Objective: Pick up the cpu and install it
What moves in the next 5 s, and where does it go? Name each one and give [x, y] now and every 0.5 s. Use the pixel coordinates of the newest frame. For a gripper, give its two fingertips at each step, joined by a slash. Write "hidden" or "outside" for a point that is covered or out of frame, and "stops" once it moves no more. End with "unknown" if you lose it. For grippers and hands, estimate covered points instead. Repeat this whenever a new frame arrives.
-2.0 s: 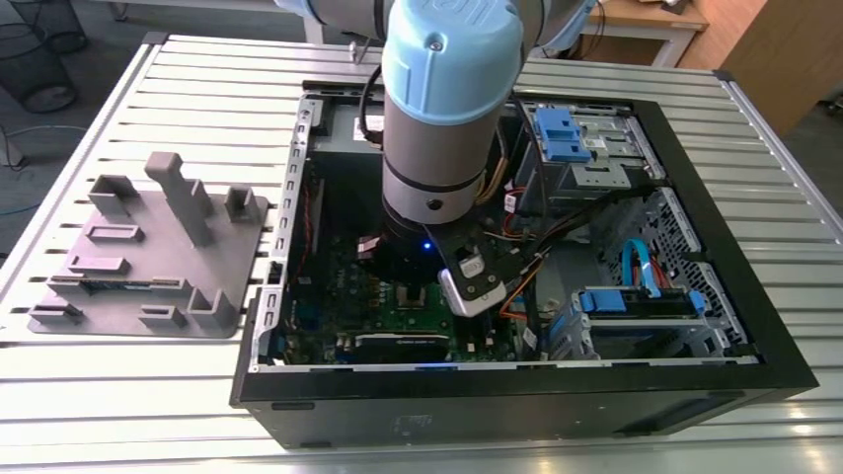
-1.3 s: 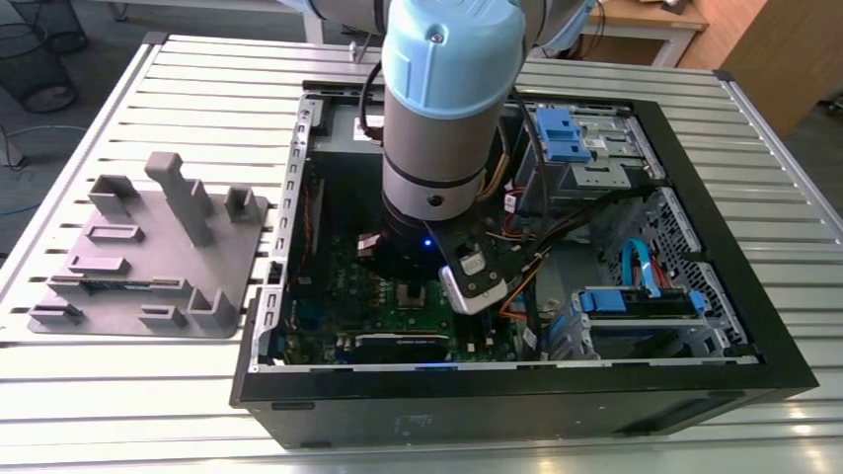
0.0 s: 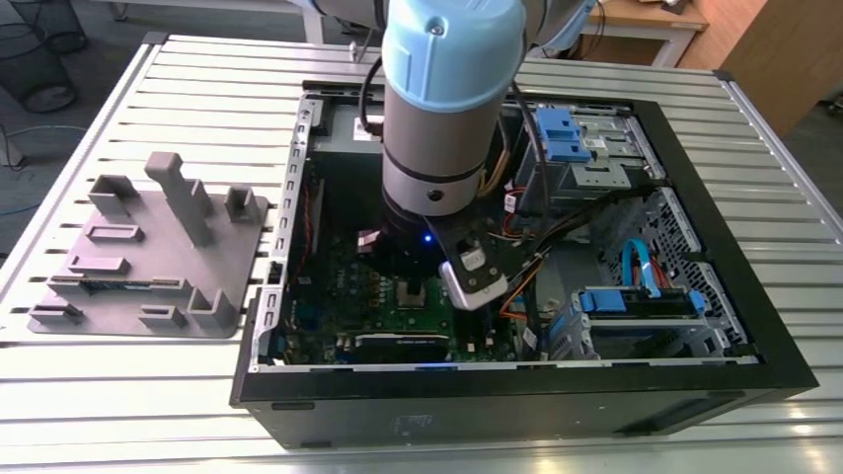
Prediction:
gripper: [420, 295]/[419, 295] [420, 293]/[419, 293] [420, 292]/[420, 292] [420, 292]/[420, 292] [423, 292]/[422, 292] [427, 292]/[426, 292] [428, 292]/[427, 292] [428, 291]/[428, 291] [429, 289]/[428, 289] [430, 286]/[429, 286] [433, 284]/[433, 284]

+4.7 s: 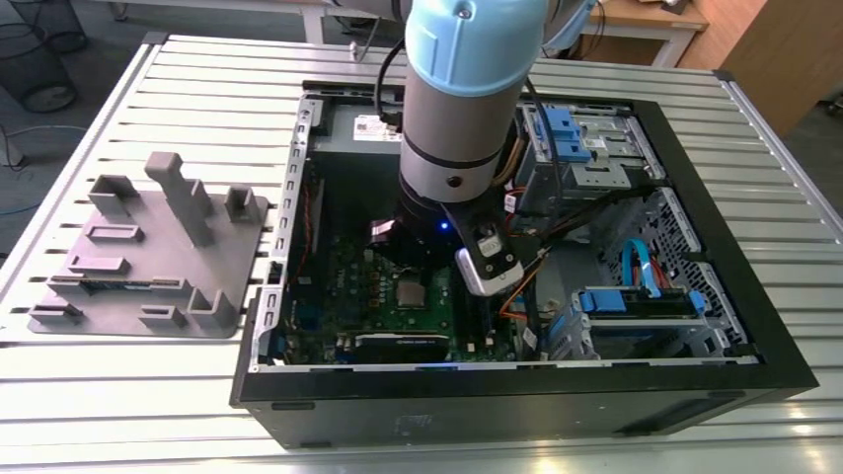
gripper: [431, 285]/[430, 285] [435, 283]/[434, 283] [439, 280]/[438, 280] [444, 276]/[444, 276] [449, 273]/[448, 273] [448, 265]/[448, 265] stops

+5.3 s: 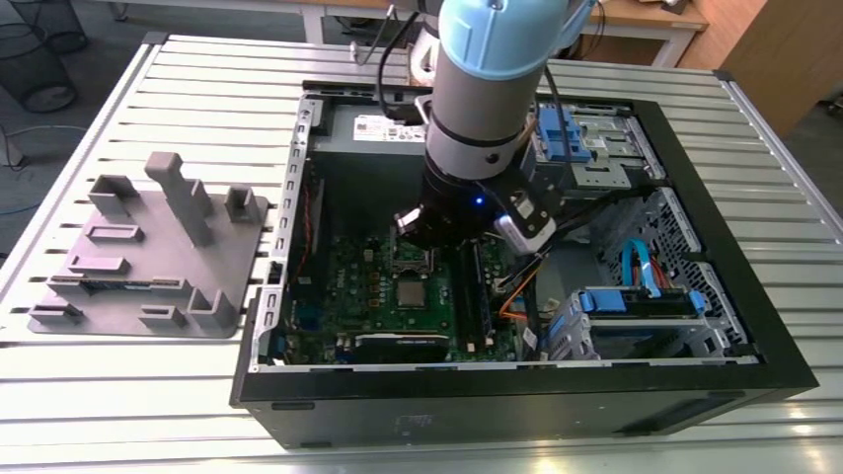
gripper: [448, 261]/[448, 261] [448, 260]/[448, 260] [448, 257]/[448, 257] [450, 254]/[449, 254] [452, 252]/[452, 252] [452, 248]/[452, 248] [453, 246]/[452, 246] stops

